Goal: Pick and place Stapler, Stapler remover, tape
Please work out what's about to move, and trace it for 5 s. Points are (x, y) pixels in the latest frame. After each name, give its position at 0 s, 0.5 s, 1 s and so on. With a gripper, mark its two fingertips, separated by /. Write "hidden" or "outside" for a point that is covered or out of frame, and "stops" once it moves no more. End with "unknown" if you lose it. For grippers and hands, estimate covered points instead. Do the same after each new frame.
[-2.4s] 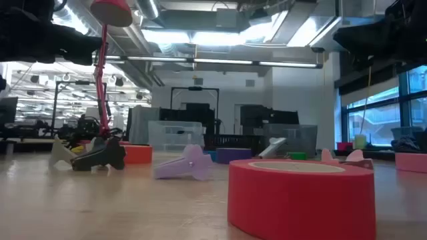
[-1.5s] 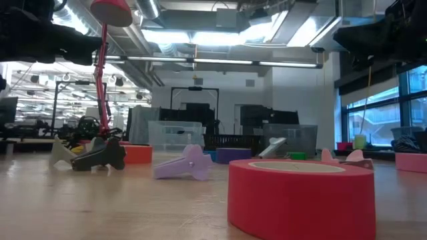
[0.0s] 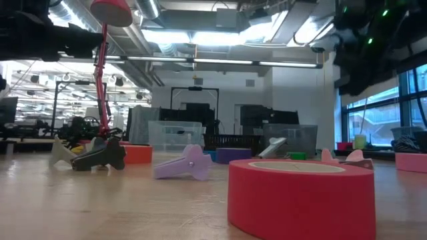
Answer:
robot's left gripper: (106, 40)/(86, 36) (116, 62)/(117, 53) (113, 64)/(117, 55) (112, 64)/(117, 55) (113, 64)/(117, 54) (115, 63)/(118, 51) stops
robot's right gripper: (350, 98)/(354, 97) (330, 125)/(333, 126) (334, 133)/(333, 133) (322, 130)/(321, 129) (329, 148)/(327, 147) (325, 145)/(323, 144) (321, 153)/(320, 152) (322, 151)/(322, 151) (322, 135)/(322, 135) (322, 144)/(321, 141) (323, 152)/(322, 150)

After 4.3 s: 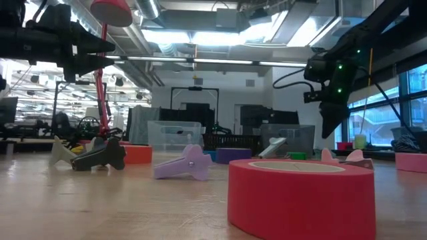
teal staple remover: hidden hidden hidden (324, 142) (306, 131) (288, 120) (282, 125) (283, 141) (283, 148) stops
robot's right gripper: (323, 139)/(323, 138) (320, 148)/(319, 145) (322, 152)/(322, 151) (321, 144)/(321, 144) (313, 113)/(313, 113) (288, 104)/(288, 104) (280, 134)/(280, 134) (280, 142)/(280, 142) (271, 128)/(272, 127) (281, 80)/(280, 83) (289, 97)/(291, 98)

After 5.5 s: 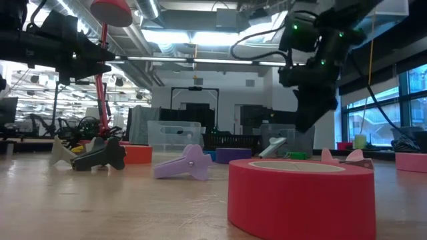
small green tape roll: (296, 157) (296, 157) (296, 157) (292, 147) (272, 132) (245, 119) (228, 126) (223, 136) (223, 143) hidden hidden
robot's right gripper: (297, 131)/(301, 134) (293, 142)/(297, 144) (291, 165)/(297, 164) (292, 160)/(293, 160) (244, 109)/(245, 111) (232, 103)/(233, 103) (225, 133)/(226, 134) (220, 142)/(221, 142) (215, 141)/(220, 141) (216, 103)/(221, 106) (255, 46)/(255, 57)

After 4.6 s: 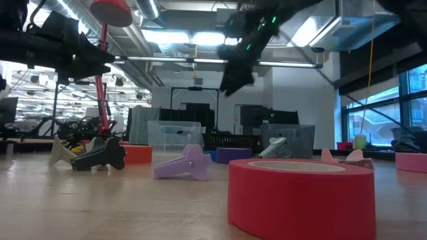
wide green tape roll: hidden hidden hidden hidden hidden hidden hidden hidden (160, 85) (181, 106) (177, 128)
robot's left gripper: (111, 70)/(117, 61) (111, 71)/(117, 62) (118, 52)/(115, 43) (110, 84)/(101, 75) (46, 116)/(23, 106) (1, 125)/outside outside outside (147, 96)/(147, 95) (184, 106)/(185, 106) (182, 132)/(182, 132)
robot's right gripper: (223, 90)/(228, 95) (261, 31)/(260, 44) outside/(285, 10) outside/(285, 17) stops

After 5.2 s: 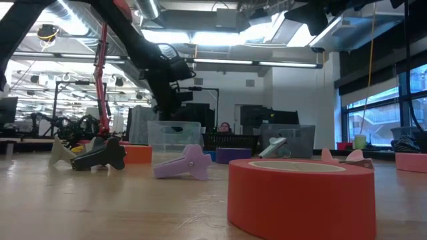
wide green tape roll: (173, 137) (174, 145) stops
blue tape roll: (209, 156) (209, 156) (209, 156) (209, 156) (209, 156) (209, 156) (210, 156) (213, 149) (236, 114) (232, 124) (228, 136)
robot's left gripper: (180, 133)/(181, 133) (177, 139)/(178, 140) (186, 119)/(191, 119) (197, 107)/(198, 99) (208, 107)/(201, 107) (215, 132)/(207, 134) (215, 155)/(207, 161) (208, 156)/(207, 157) (238, 112)/(238, 114) (232, 123)/(232, 124) (229, 138)/(229, 139)

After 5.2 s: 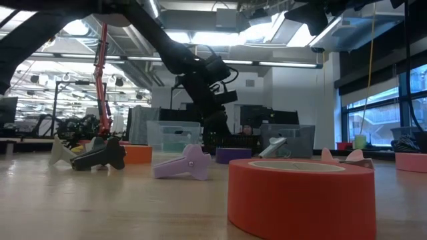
light gray stapler: (273, 150) (273, 150) (273, 150) (273, 150) (273, 150) (273, 150) (274, 149) (275, 148) (280, 127) (287, 104) (290, 99)
robot's left gripper: (230, 136)/(231, 140) (237, 105)/(241, 104) (218, 36)/(215, 24) (164, 26)/(159, 12) (148, 59)/(149, 48) stops
robot's right gripper: outside/(285, 17) outside/(285, 17) outside/(285, 17) outside/(283, 12) (290, 61)/(282, 73) (291, 118)/(285, 125) (297, 150)/(287, 152) (289, 165)/(284, 165) (287, 155)/(287, 155) (296, 98)/(296, 98) (291, 125)/(291, 125)

